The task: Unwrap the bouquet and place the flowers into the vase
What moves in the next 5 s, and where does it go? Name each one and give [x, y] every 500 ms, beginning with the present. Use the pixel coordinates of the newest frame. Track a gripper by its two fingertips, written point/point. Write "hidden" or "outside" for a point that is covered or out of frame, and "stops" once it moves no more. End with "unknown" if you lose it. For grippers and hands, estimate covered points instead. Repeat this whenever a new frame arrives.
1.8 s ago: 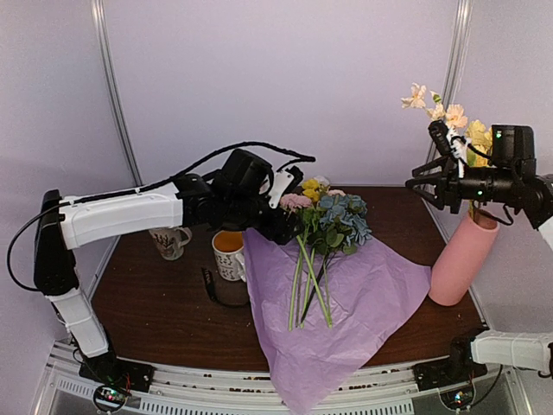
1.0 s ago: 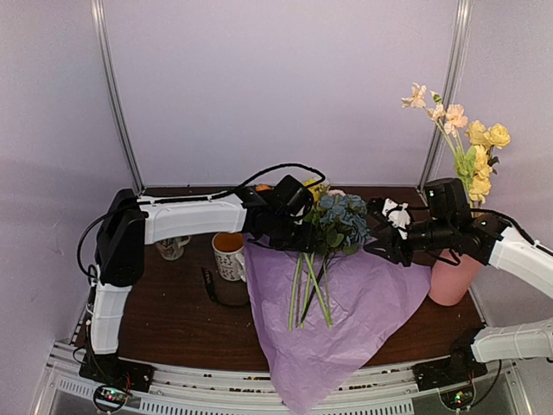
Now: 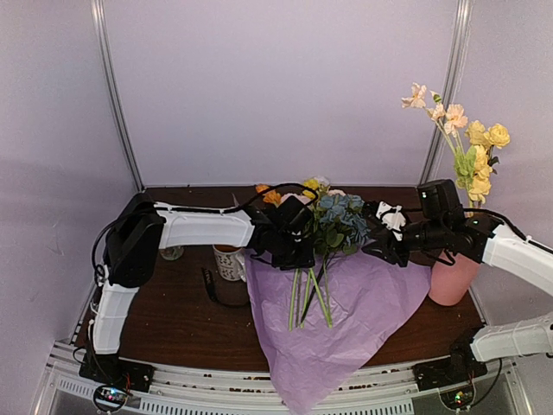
orange poppy stem: [295, 244] [295, 244] [296, 240] [299, 215] [305, 178] [313, 146] [327, 133] [343, 126] [378, 103] [471, 52] [488, 84]
robot's left gripper: [301, 266]/[313, 264] [309, 270]/[316, 269] [312, 268]/[313, 268] [309, 237]/[310, 237] [310, 229]/[311, 229] [322, 231]/[323, 231] [325, 241]/[328, 243] [329, 255]/[329, 256] [310, 248]/[327, 264] [307, 246]/[325, 263] [305, 246]/[323, 263]
robot's right gripper: [363, 249]/[368, 236] [362, 251]/[367, 238] [362, 251]/[367, 238] [363, 244]/[370, 230] [334, 185]/[343, 178] [318, 181]/[318, 181] [325, 155]/[326, 155] [332, 134]/[333, 132] [355, 107]/[355, 107] [466, 33]/[466, 33] [475, 100]/[476, 99]

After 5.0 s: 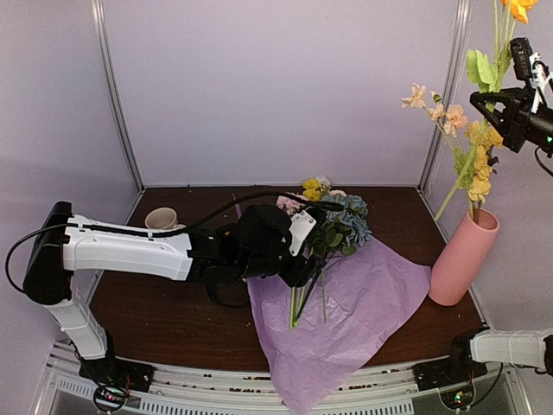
orange poppy stem: [486, 85] [515, 75] [518, 66] [516, 82] [514, 98] [500, 123] [498, 145] [493, 163] [496, 165] stops
robot's left gripper: [305, 246]/[323, 262] [309, 246]/[327, 263] [310, 250]/[327, 267] [314, 249]/[331, 266] [313, 250]/[330, 267] [312, 252]/[328, 269] [311, 253]/[328, 270] [312, 254]/[328, 271] [313, 255]/[329, 272] [314, 255]/[330, 273] [312, 247]/[331, 263]
robot's right gripper: [473, 97]/[474, 96] [498, 93]/[500, 92] [502, 83]/[504, 82] [523, 108]/[525, 106] [508, 118]/[510, 117] [488, 136]/[489, 136] [486, 160]/[487, 160] [479, 182]/[480, 182] [477, 191]/[485, 190] [481, 192]/[496, 190] [494, 158]/[517, 150]

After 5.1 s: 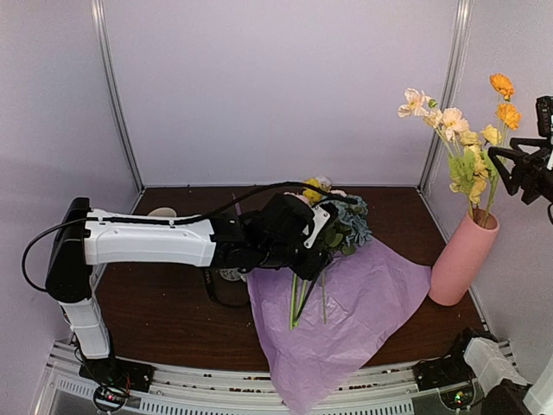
blue rose bunch: [337, 237] [337, 237] [337, 237] [337, 237] [339, 237] [347, 242] [344, 242] [343, 242] [343, 242] [346, 245] [343, 230]
pale pink rose stem: [327, 246] [327, 246] [327, 246] [327, 246] [330, 246] [339, 242] [338, 242] [338, 243] [338, 243] [340, 244] [337, 231]
white flower stem: [313, 244] [313, 244] [313, 244] [313, 244] [313, 244] [326, 242] stops
robot's left gripper: [311, 244]/[330, 259] [296, 246]/[316, 256] [291, 269]/[306, 275] [314, 287]/[328, 291] [319, 296]/[327, 298] [317, 290]/[318, 290] [318, 278]/[319, 279] [295, 275]/[306, 281] [284, 271]/[292, 282] [287, 284]/[290, 290] [284, 284]/[284, 285]
robot's right gripper: [489, 150]/[509, 141] [391, 212]/[396, 191] [362, 273]/[369, 255] [361, 258]/[371, 239] [362, 256]/[372, 237] [363, 253]/[374, 234] [362, 255]/[373, 238] stops

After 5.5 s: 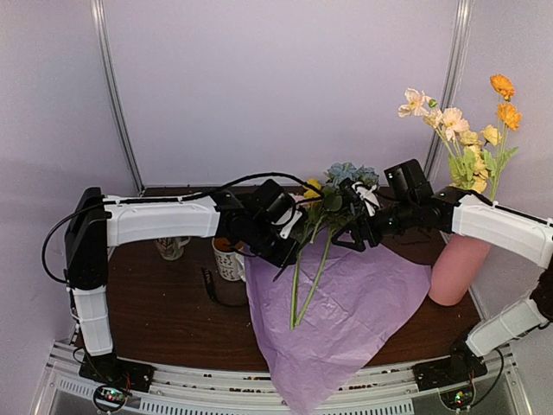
orange poppy stem: [499, 163] [499, 163] [499, 163] [499, 163] [499, 163] [499, 163] [499, 163] [500, 163] [506, 165] [514, 169] [514, 169]
blue rose bunch: [335, 203] [337, 207] [340, 208] [341, 208] [340, 208] [334, 199] [324, 202] [314, 209] [302, 180] [290, 163] [305, 157]
pale pink rose stem: [333, 209] [332, 210] [334, 209] [334, 201] [336, 190] [340, 176] [358, 143] [382, 113] [351, 187] [337, 241] [340, 245]
robot's left gripper: [292, 260]/[294, 261] [293, 266]/[295, 267] [295, 269]/[296, 270] [296, 266]/[297, 267] [287, 274]/[288, 274] [287, 269]/[288, 269] [285, 253]/[286, 253] [270, 269]/[271, 269] [263, 246]/[264, 246] [267, 237]/[268, 238] [282, 241]/[283, 241]
robot's right gripper: [332, 241]/[345, 230] [319, 236]/[331, 238] [320, 233]/[332, 240] [319, 238]/[319, 239] [340, 218]/[341, 219] [345, 204]/[345, 205] [320, 216]/[320, 216] [360, 156]/[361, 156] [363, 243]/[364, 243] [341, 270]/[348, 272] [329, 207]/[337, 209]

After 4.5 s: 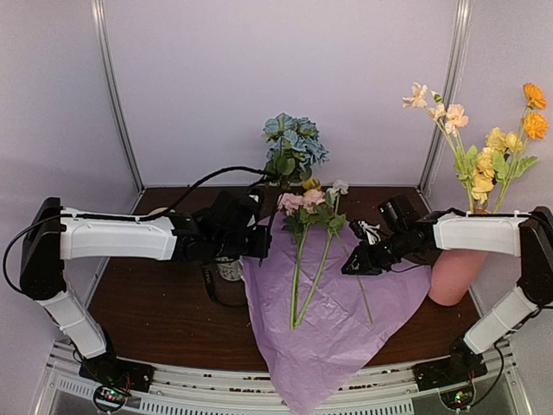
blue rose bunch: [289, 163] [304, 157] [318, 151] [330, 144] [327, 138] [335, 116] [360, 68] [432, 17] [467, 29] [485, 63] [502, 96]
pale pink rose stem: [337, 241] [340, 245] [343, 248] stops
robot's left gripper: [267, 238]/[268, 238] [281, 241]/[282, 241] [300, 237]/[301, 238] [305, 242]/[306, 242] [305, 239]/[306, 239] [298, 238]/[312, 244] [283, 243]/[313, 255] [266, 212]/[300, 230] [263, 199]/[292, 224] [255, 197]/[283, 223] [252, 197]/[281, 225]
robot's right gripper: [343, 270]/[348, 271] [329, 212]/[338, 214] [312, 194]/[321, 198] [309, 185]/[314, 187] [309, 175]/[316, 177] [312, 175]/[313, 175] [330, 121]/[331, 121] [409, 36]/[410, 35] [488, 25]/[490, 25] [528, 81]/[530, 80] [493, 146]/[495, 146]

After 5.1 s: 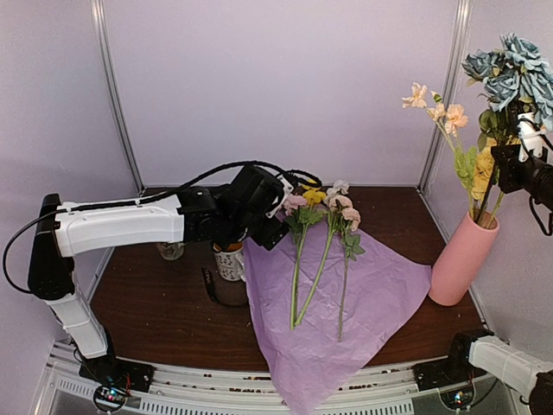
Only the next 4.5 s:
blue rose bunch: [507, 105] [500, 135] [494, 159] [494, 162] [491, 169] [495, 185] [501, 204] [503, 210] stops
robot's left gripper: [253, 198]/[281, 225] [253, 198]/[281, 226] [254, 198]/[282, 226] [255, 199]/[283, 227] [256, 200]/[284, 228] [256, 200]/[284, 228] [259, 200]/[287, 229] [268, 217]/[291, 238] [293, 265]/[307, 276] [326, 288]/[339, 296]
robot's right gripper: [493, 150]/[494, 149] [481, 189]/[483, 189] [480, 201]/[481, 201] [475, 204]/[488, 203] [479, 193]/[504, 190] [495, 152]/[521, 151] [484, 92]/[498, 92] [361, 162]/[373, 146] [343, 236]/[353, 222] [349, 226]/[364, 212]

